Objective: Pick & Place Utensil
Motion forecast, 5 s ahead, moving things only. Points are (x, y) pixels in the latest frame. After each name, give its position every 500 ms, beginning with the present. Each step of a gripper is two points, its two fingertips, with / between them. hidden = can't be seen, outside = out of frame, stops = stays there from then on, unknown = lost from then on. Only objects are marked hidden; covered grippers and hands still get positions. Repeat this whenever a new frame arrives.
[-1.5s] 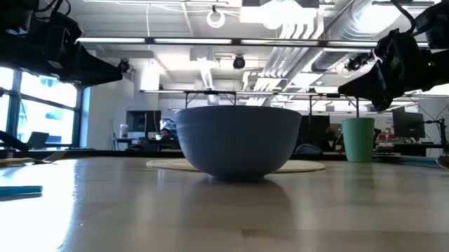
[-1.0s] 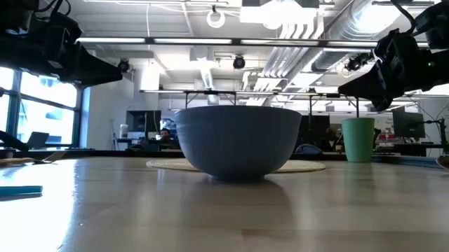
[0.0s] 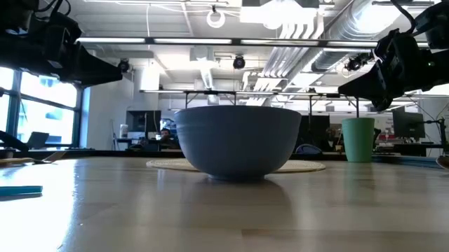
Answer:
blue-grey bowl: (238, 141) (238, 141) (238, 141) (238, 141) (238, 141) (238, 141) (238, 141) (237, 141) (239, 141) (247, 140) (250, 114)
robot's left gripper: (121, 79)/(121, 74) (119, 45)/(111, 33) (132, 66)/(122, 55) (159, 70)/(147, 59) (214, 86)/(197, 76) (234, 69)/(217, 52) (242, 105)/(229, 96) (245, 122)/(237, 116) (251, 117)/(249, 116) (251, 112)/(251, 111) (260, 95)/(260, 95)

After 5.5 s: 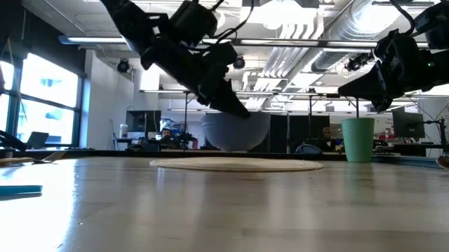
blue-grey bowl: (236, 131) (237, 141) (237, 143) stops
robot's left gripper: (248, 117)/(248, 117) (249, 129)/(249, 129) (247, 131)/(248, 131) (243, 114)/(244, 112) (243, 59)/(242, 53) (203, 67)/(199, 60) (197, 66)/(193, 58) (196, 70)/(192, 62) stops
robot's right gripper: (339, 92)/(338, 92) (339, 93)/(339, 93) (339, 93)/(339, 93) (339, 93)/(339, 93) (338, 93)/(338, 93) (337, 79)/(337, 79) (338, 90)/(338, 90) (348, 110)/(350, 110) (353, 127)/(369, 127) (345, 121)/(376, 122) (342, 126)/(373, 124)

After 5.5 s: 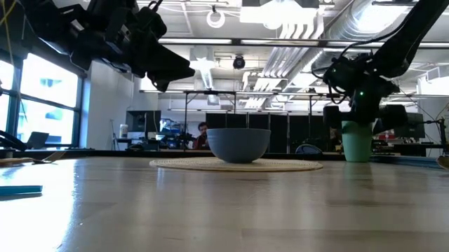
green cup: (357, 139) (358, 139) (357, 139) (325, 126) (291, 125) (281, 134) stops
robot's right gripper: (343, 131)/(373, 131) (344, 130)/(374, 129) (342, 131)/(369, 129) (313, 115)/(335, 115) (277, 112)/(294, 115) (271, 125)/(287, 126) (269, 125)/(287, 126) (271, 130)/(288, 130) (280, 146)/(298, 144) (297, 138)/(318, 139) (315, 118)/(336, 124)

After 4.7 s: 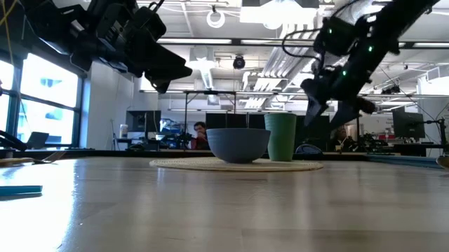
gold spoon: (444, 162) (444, 162) (444, 162) (443, 163) (441, 164) (439, 165) (422, 167) (402, 169) (389, 171) (386, 171) (384, 171)
robot's left gripper: (191, 71)/(186, 62) (191, 72)/(185, 64) (191, 73)/(185, 64) (188, 74)/(182, 64) (187, 76)/(181, 66) (187, 76)/(181, 66) (187, 76)/(181, 66) (187, 76)/(181, 66) (188, 75)/(181, 66) (187, 80)/(181, 71) (187, 80)/(181, 71)
robot's right gripper: (306, 126)/(328, 130) (346, 129)/(368, 133) (418, 138)/(440, 138) outside outside outside outside (406, 166)/(408, 166) (361, 175)/(363, 175) (343, 174)/(346, 173) (340, 150)/(343, 148)

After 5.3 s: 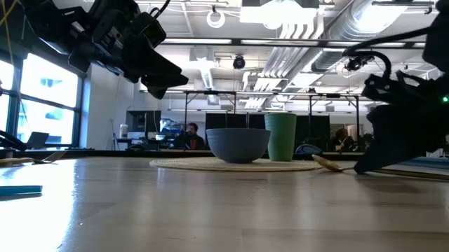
gold spoon: (382, 171) (375, 171) (352, 162) (281, 131) (268, 129) (256, 126) (258, 127) (260, 128) stops
robot's left gripper: (187, 80)/(181, 71) (187, 80)/(182, 71) (191, 71)/(185, 62) (182, 80)/(176, 71) (184, 78)/(177, 69) (184, 77)/(177, 68) (184, 76)/(178, 67) (184, 77)/(178, 67) (184, 77)/(178, 67) (169, 88)/(166, 81) (107, 128)/(112, 124)
robot's right gripper: (356, 172)/(359, 170) (347, 176)/(349, 174) (334, 172)/(334, 172) (259, 122)/(260, 122) (239, 101)/(239, 101) (240, 133)/(241, 133) (243, 141)/(244, 141) (241, 141)/(242, 141) (236, 139)/(240, 139) (230, 90)/(235, 91) (223, 68)/(227, 69)

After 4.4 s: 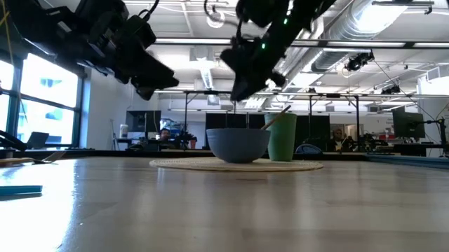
gold fork: (24, 160) (24, 160) (24, 160) (23, 160) (22, 160) (26, 160) (28, 160) (31, 160) (44, 160) (56, 161) (67, 161)
robot's left gripper: (178, 82)/(173, 74) (119, 119)/(122, 115) (56, 152)/(66, 151) (36, 156)/(47, 157) (41, 135)/(50, 138) (16, 148)/(21, 154) (21, 161)/(24, 165) (43, 161)/(45, 165) (63, 157)/(65, 160) (88, 152)/(89, 152) (96, 147)/(95, 146)
robot's right gripper: (232, 100)/(236, 100) (224, 71)/(228, 72) (223, 68)/(227, 69) (224, 68)/(229, 69) (224, 69)/(229, 70) (226, 72)/(230, 72) (228, 74)/(232, 74) stops

